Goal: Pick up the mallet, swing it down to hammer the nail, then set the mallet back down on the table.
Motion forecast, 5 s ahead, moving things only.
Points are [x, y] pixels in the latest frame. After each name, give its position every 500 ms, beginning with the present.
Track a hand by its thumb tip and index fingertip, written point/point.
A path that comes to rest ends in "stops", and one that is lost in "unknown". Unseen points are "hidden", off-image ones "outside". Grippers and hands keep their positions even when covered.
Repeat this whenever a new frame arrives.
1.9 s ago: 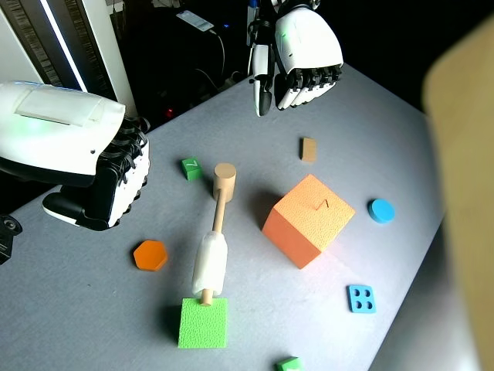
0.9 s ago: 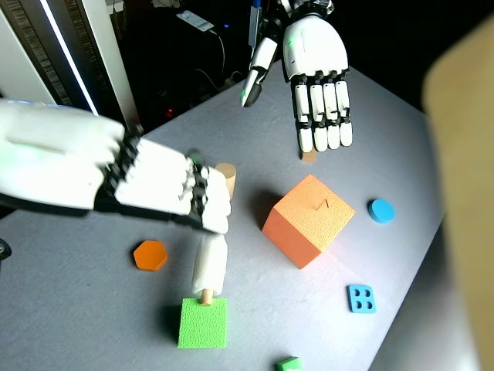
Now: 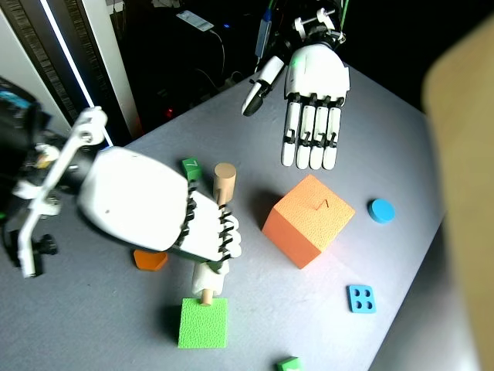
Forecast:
wooden mallet with white grip: [215, 238] [215, 238] [215, 238] [215, 238] [215, 238] [218, 238] [221, 237] [206, 240] [207, 230] [185, 230] [151, 228]
left robot hand: [174, 209]/[234, 223] [190, 222]/[251, 232] [197, 232]/[259, 241] [197, 236]/[257, 249] [199, 236]/[260, 251] [202, 235]/[250, 251] [205, 233]/[235, 249] [199, 236]/[214, 247] [200, 226]/[215, 237] [181, 219]/[194, 233] [157, 212]/[167, 230]
right robot hand: [245, 114]/[287, 165] [254, 129]/[297, 179] [262, 138]/[306, 185] [261, 139]/[303, 188] stops

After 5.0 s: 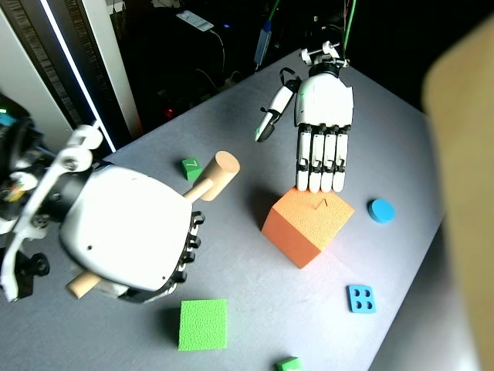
wooden mallet with white grip: [151, 228] [210, 241] [250, 224] [272, 214] [265, 223] [246, 240] [270, 231] [239, 212] [199, 200] [204, 207] [208, 214]
thin metal nail: [326, 203] [326, 203] [326, 203] [326, 203] hidden hidden hidden hidden [311, 207] stops
left robot hand: [157, 212]/[167, 230] [218, 216]/[228, 247] [253, 205]/[262, 233] [273, 199]/[282, 224] [266, 209]/[273, 231] [246, 228]/[252, 247] [270, 216]/[277, 239] [243, 197]/[248, 221] [208, 187]/[211, 208] [210, 196]/[213, 215] [213, 205]/[215, 221]
right robot hand: [259, 141]/[302, 190] [259, 141]/[302, 190] [259, 141]/[302, 190] [259, 141]/[302, 190] [259, 142]/[302, 190] [259, 142]/[302, 190] [259, 142]/[302, 190] [259, 141]/[302, 190] [263, 139]/[308, 188] [271, 132]/[320, 181] [279, 124]/[333, 175]

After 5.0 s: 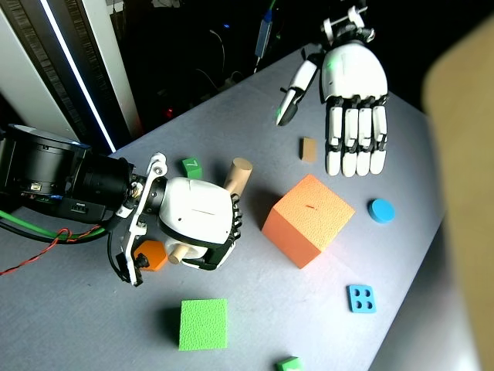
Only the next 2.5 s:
wooden mallet with white grip: [208, 214] [212, 220] [216, 225] [218, 230] [213, 232] [212, 232]
left robot hand: [213, 205]/[215, 221] [212, 205]/[228, 223] [211, 205]/[240, 224] [207, 205]/[250, 226] [182, 204]/[237, 223] [139, 201]/[189, 217]
right robot hand: [279, 124]/[333, 175] [270, 119]/[320, 170] [260, 113]/[307, 166] [255, 111]/[301, 164] [260, 118]/[313, 171] [239, 113]/[283, 167]

